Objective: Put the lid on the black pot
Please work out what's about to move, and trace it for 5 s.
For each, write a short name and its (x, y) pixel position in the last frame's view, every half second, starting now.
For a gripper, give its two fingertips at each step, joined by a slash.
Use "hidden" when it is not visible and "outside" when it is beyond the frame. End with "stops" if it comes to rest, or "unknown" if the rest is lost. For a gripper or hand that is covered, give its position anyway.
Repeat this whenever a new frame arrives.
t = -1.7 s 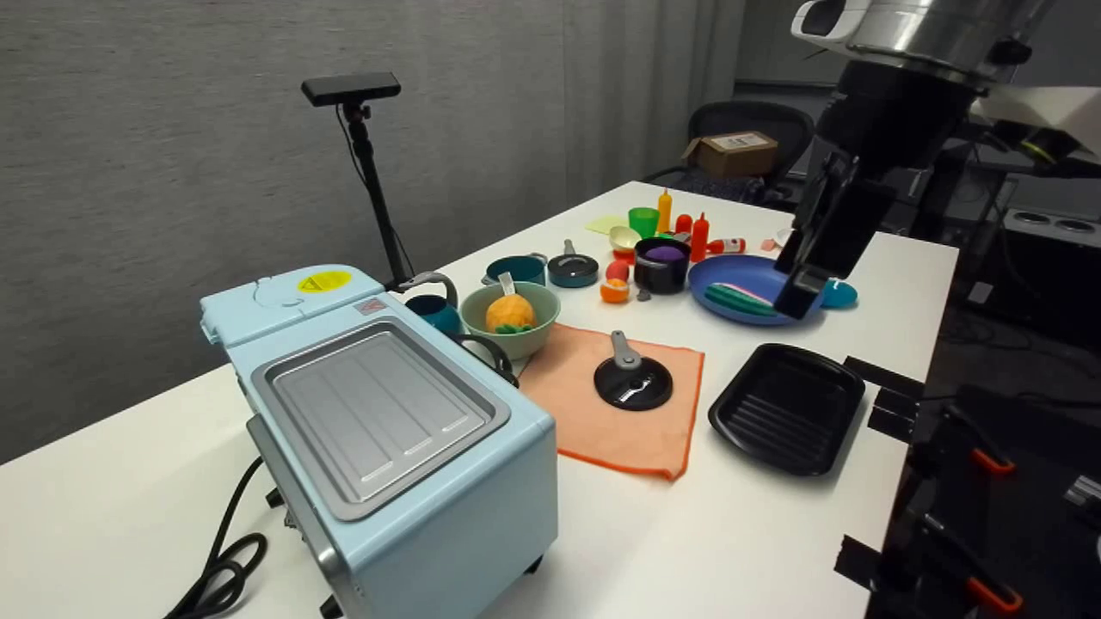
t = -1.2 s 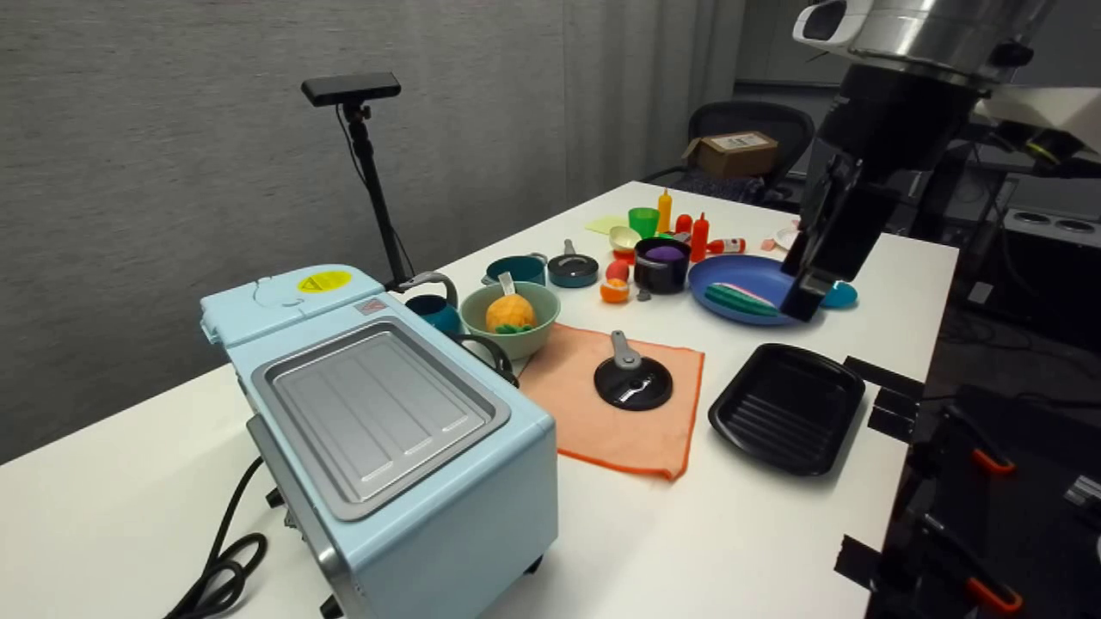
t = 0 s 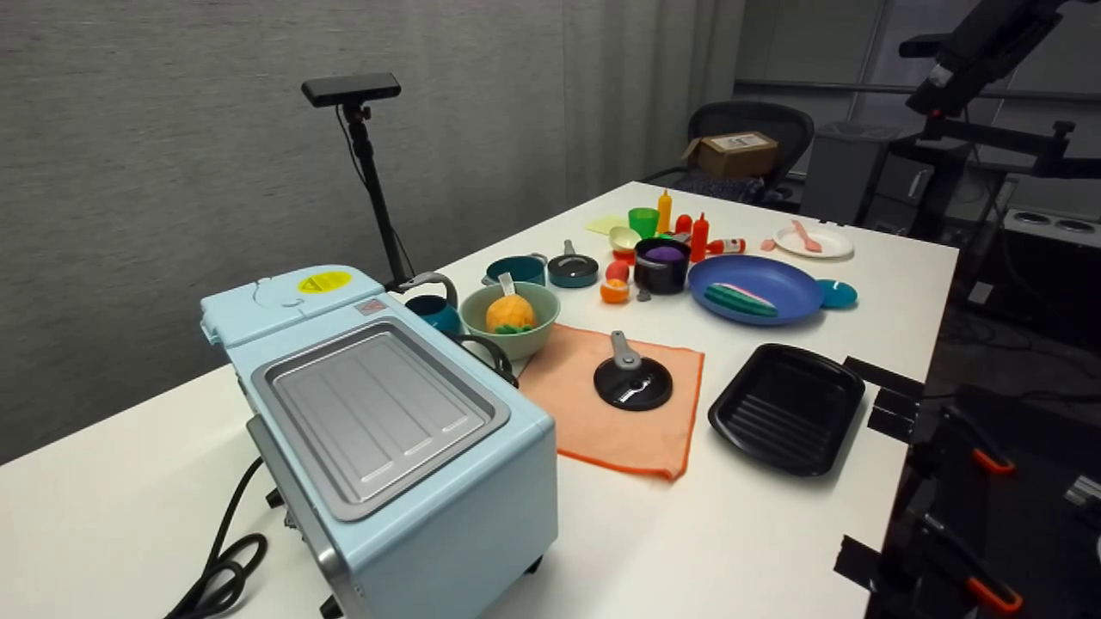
robot gripper: (913, 100)/(926, 113) (913, 100)/(924, 113) (829, 151)/(863, 150) (734, 207)/(778, 200) (714, 217)/(759, 209) (713, 217)/(758, 208) (705, 215)/(753, 208) (683, 224)/(732, 224) (651, 250)/(694, 258) (634, 278)/(676, 281) (627, 306)/(676, 299)

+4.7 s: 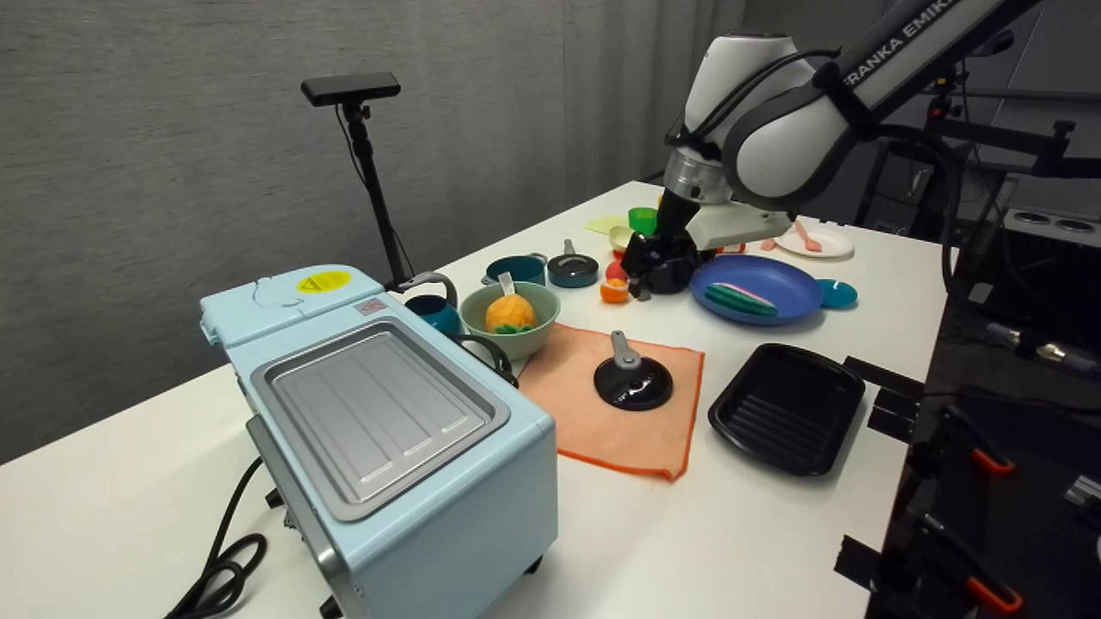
black lid with gray handle: (631, 378) (631, 378) (631, 378) (631, 378) (633, 381) (635, 383) (624, 345) (638, 274) (642, 257) stops
robot gripper: (631, 289)/(676, 285) (619, 318)/(672, 310) (597, 333)/(654, 329) (597, 351)/(651, 344) (603, 347)/(640, 341) (610, 343)/(628, 339) (602, 305)/(614, 303) (617, 236)/(631, 235) (624, 221)/(639, 220) (629, 221)/(644, 219) (633, 218)/(649, 217)

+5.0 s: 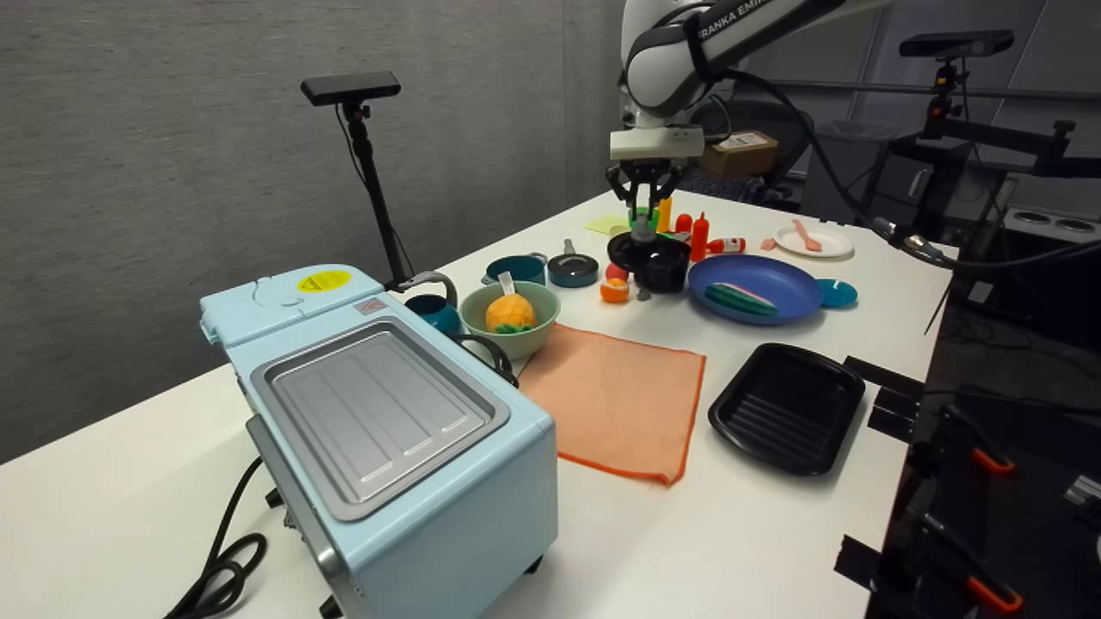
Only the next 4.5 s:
black lid with gray handle: (643, 249) (645, 234) (662, 232) (666, 235) (667, 238) stops
robot gripper: (633, 218)/(649, 217) (643, 206)/(657, 206) (661, 206)/(674, 206) (666, 209)/(681, 209) (656, 202)/(680, 202) (639, 190)/(675, 190) (620, 176)/(665, 174) (601, 163)/(646, 157) (601, 164)/(647, 157) (614, 168)/(661, 160)

